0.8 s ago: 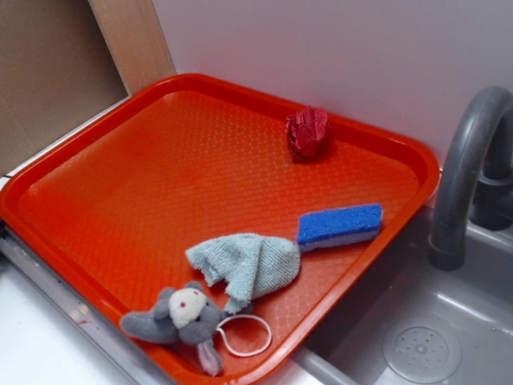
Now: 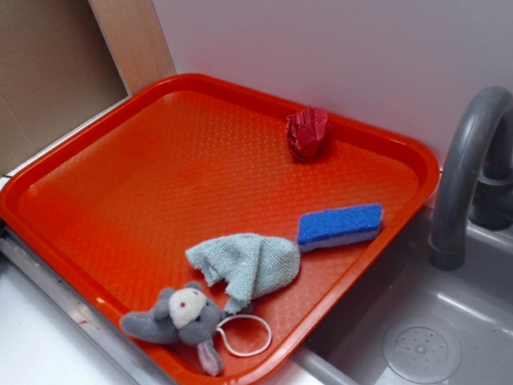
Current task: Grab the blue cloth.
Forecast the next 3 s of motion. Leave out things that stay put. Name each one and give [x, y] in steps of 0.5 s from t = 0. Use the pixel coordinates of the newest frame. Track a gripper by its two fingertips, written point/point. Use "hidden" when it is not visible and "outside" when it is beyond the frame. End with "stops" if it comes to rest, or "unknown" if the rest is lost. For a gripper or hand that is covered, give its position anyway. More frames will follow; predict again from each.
light blue cloth: [245, 267] [245, 267] [245, 269] [245, 274] [234, 247] [220, 213] [212, 192]
gray plush bunny: [183, 322] [183, 322] [183, 322] [183, 322] [178, 318] [173, 313] [170, 310]
black robot gripper: outside outside [181, 210]/[170, 186] [239, 296]/[223, 262] [237, 282]/[224, 253] [220, 241]/[211, 223] [209, 217]/[203, 205]

